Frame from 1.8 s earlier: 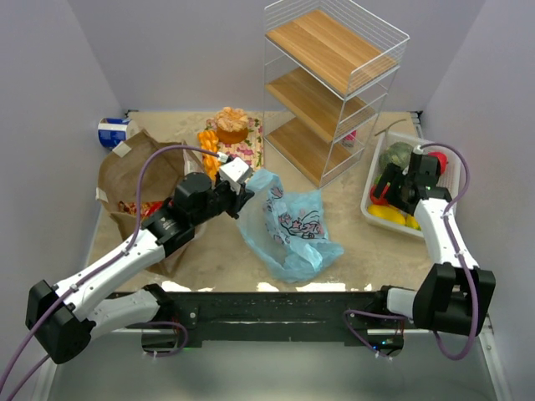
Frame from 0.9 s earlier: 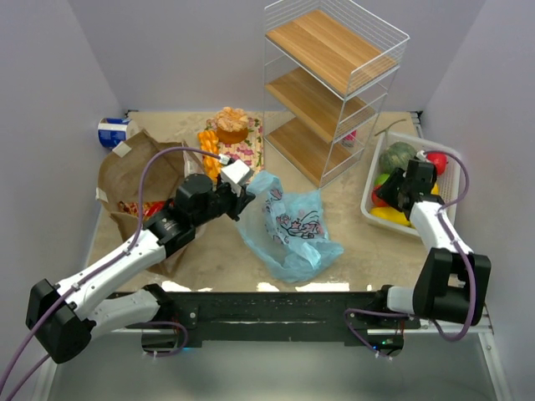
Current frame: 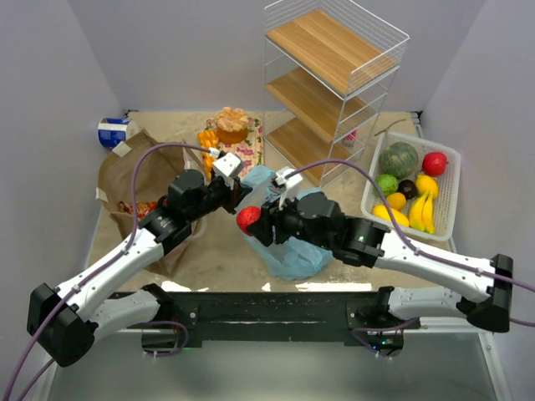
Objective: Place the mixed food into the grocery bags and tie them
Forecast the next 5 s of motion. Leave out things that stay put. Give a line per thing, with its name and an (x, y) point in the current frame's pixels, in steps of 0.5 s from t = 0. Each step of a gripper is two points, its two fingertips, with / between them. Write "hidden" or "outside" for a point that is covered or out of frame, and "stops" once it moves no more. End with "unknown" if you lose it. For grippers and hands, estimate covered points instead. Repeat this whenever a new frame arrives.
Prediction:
light blue plastic bag: (288, 224) (286, 223) (297, 213) (304, 207) (303, 205) (294, 206) stops
small red fruit: (249, 220) (257, 219) hidden hidden hidden (304, 221) stops
bumpy bright green fruit: (385, 185) (385, 185) (385, 185) (385, 185) (385, 185) (385, 185) hidden (385, 185) (385, 186) hidden (343, 166)
robot's left gripper: (251, 187)/(251, 187) (251, 187)/(251, 187) (252, 187)/(252, 187) (244, 193)/(244, 193) (243, 186)/(243, 186) (245, 190)/(245, 190) (240, 191)/(240, 191) stops
robot's right gripper: (249, 225)/(262, 216) (253, 224)/(268, 219) (267, 221)/(282, 221) (331, 202)/(346, 207) (295, 214)/(311, 212) (271, 221)/(296, 210) (311, 159)/(342, 155) (374, 179)/(398, 189) (381, 180)/(402, 189) (384, 180)/(401, 187) (320, 173)/(337, 167)

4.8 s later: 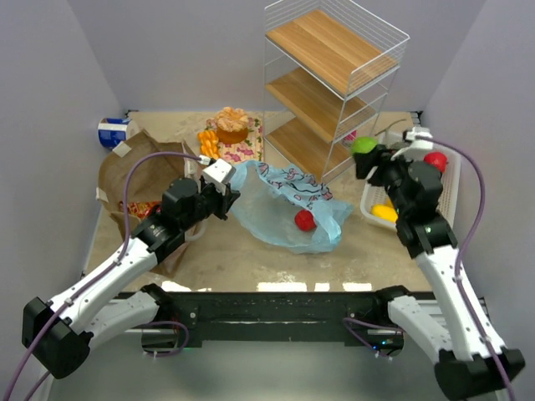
bumpy bright green fruit: (364, 148) (308, 195) (290, 226) (294, 234) stops
small orange fruit: (396, 202) (396, 202) hidden (396, 202) (394, 202) (362, 163) (334, 169) (309, 187) (286, 203) (297, 205) (298, 205)
robot's right gripper: (358, 154)/(378, 156) (282, 220)/(297, 208) (282, 219)/(309, 204) (381, 168)/(409, 178) (383, 193)/(406, 203) (386, 166)/(397, 170) (275, 216)/(284, 208) (277, 211)/(305, 196) (386, 174)/(411, 184) (391, 187)/(415, 194) (393, 177)/(413, 182)

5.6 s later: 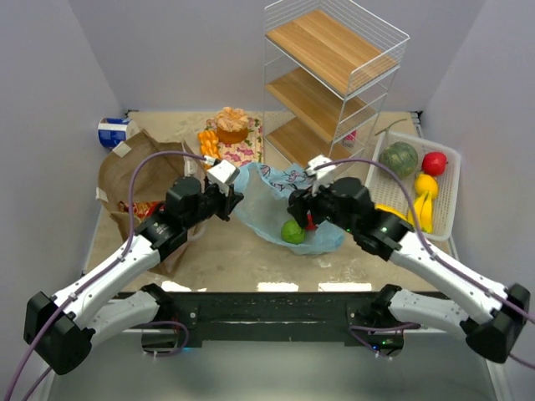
dark purple round fruit: (298, 200) hidden hidden (283, 199) (283, 199) (283, 199) (283, 199) (283, 199) (283, 199) (283, 199) hidden
green netted melon with stem: (398, 160) (398, 160) (397, 160) (397, 161) (396, 162) (397, 163) (398, 163) (399, 161) (400, 145) (315, 182) (285, 208)
robot's left gripper: (242, 195)/(242, 195) (242, 195)/(242, 195) (242, 195)/(242, 195) (241, 194)/(241, 194) (242, 196)/(242, 196) (242, 197)/(242, 197) (242, 197)/(242, 197) (242, 197)/(242, 197) (246, 197)/(246, 197) (249, 186)/(249, 186) (251, 187)/(251, 187)
robot's right gripper: (291, 207)/(308, 195) (275, 214)/(301, 198) (368, 159)/(402, 164) (390, 141)/(414, 148) (380, 133)/(397, 136) (383, 135)/(388, 136) (384, 134)/(386, 135) (396, 131)/(398, 131) (412, 108)/(415, 108) (293, 154)/(295, 153) (267, 188)/(268, 187)

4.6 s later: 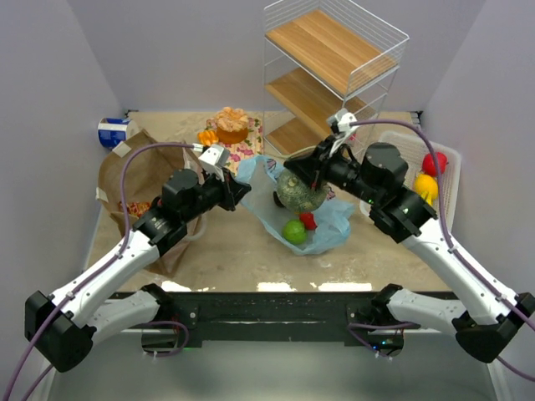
light blue plastic bag: (294, 206) (293, 206) (292, 205) (296, 207) (292, 210) (288, 211) (287, 211) (286, 210) (287, 190) (287, 217) (292, 220)
bumpy bright green fruit: (294, 232) (293, 233) (294, 233) hidden (312, 235) hidden (314, 236) (314, 236) hidden hidden hidden
dark purple round fruit: (283, 199) hidden hidden hidden hidden (274, 208) (274, 206) (274, 206) hidden hidden hidden
green netted melon with stem: (301, 189) (283, 211) (289, 209) hidden (292, 226) (290, 227) (290, 225) (290, 225) hidden hidden (287, 236)
robot's left gripper: (249, 186)/(249, 186) (251, 187)/(251, 187) (251, 186)/(251, 186) (247, 179)/(247, 179) (245, 178)/(245, 178) (243, 178)/(243, 178) (241, 175)/(241, 175) (240, 175)/(240, 175) (215, 145)/(215, 145) (233, 174)/(233, 174) (217, 138)/(246, 158)
robot's right gripper: (286, 162)/(287, 160) (266, 190)/(267, 188) (271, 190)/(272, 188) (276, 206)/(278, 205) (262, 209)/(285, 194) (294, 216)/(320, 196) (325, 239)/(353, 222) (334, 227)/(339, 225) (364, 160)/(365, 159) (337, 172)/(346, 168) (308, 159)/(344, 137)

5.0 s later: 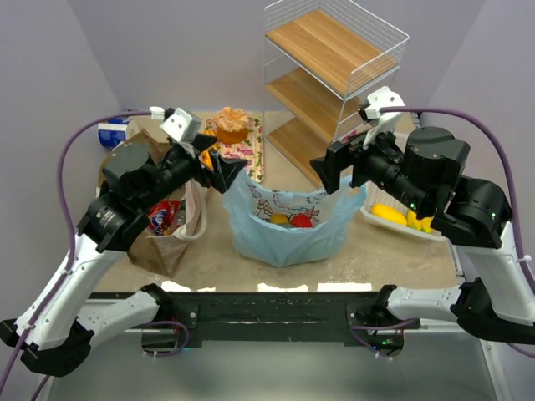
light blue plastic bag: (292, 220) (294, 240) (293, 275) (290, 285) (290, 286) (292, 274) (289, 251) stops
small red fruit: (301, 222) (303, 237) hidden hidden hidden hidden hidden hidden hidden hidden hidden
green netted melon with stem: (287, 236) (283, 250) hidden hidden hidden hidden (288, 261) (289, 259) (291, 261) (293, 262) (294, 264)
robot's left gripper: (217, 137)/(246, 158) (181, 119)/(214, 128) (192, 140)/(221, 148) (204, 159)/(227, 176) (209, 173)/(230, 189) (208, 179)/(228, 196) (224, 189)/(233, 214) (248, 194)/(254, 222) (268, 194)/(272, 213) (275, 214)/(275, 214) (268, 209)/(268, 209)
robot's right gripper: (308, 159)/(344, 137) (232, 185)/(252, 155) (228, 274)/(233, 233) (263, 265)/(283, 233) (264, 303)/(274, 268) (267, 263)/(267, 262) (276, 200)/(277, 200) (271, 199)/(271, 198) (272, 197)/(272, 197) (274, 200)/(275, 198) (291, 190)/(316, 175)

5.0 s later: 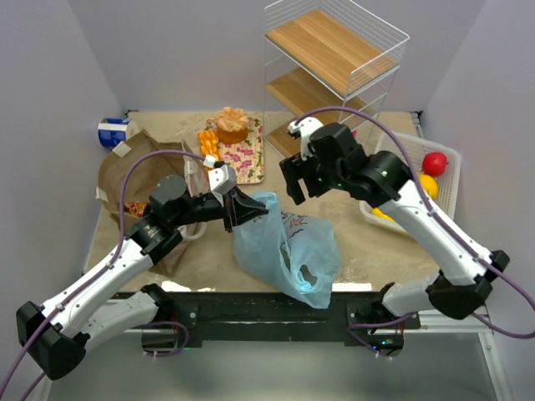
light blue plastic bag: (287, 249) (287, 250) (287, 251) (287, 250) (292, 243) (294, 241) stops
green netted melon with stem: (294, 264) (294, 264) (294, 264) (294, 264) (293, 255) (292, 251) stops
robot's left gripper: (268, 209)/(268, 209) (268, 210)/(268, 210) (269, 211)/(269, 211) (268, 209)/(269, 211) (240, 183)/(253, 218) (264, 168)/(275, 203) (281, 192)/(283, 221) (281, 198)/(283, 222) (274, 183)/(283, 209) (265, 179)/(277, 213) (286, 186)/(290, 214)
robot's right gripper: (289, 191)/(313, 175) (282, 190)/(297, 181) (267, 197)/(277, 190) (266, 198)/(267, 197) (268, 180)/(268, 180) (272, 184)/(272, 184) (272, 181)/(273, 181) stops

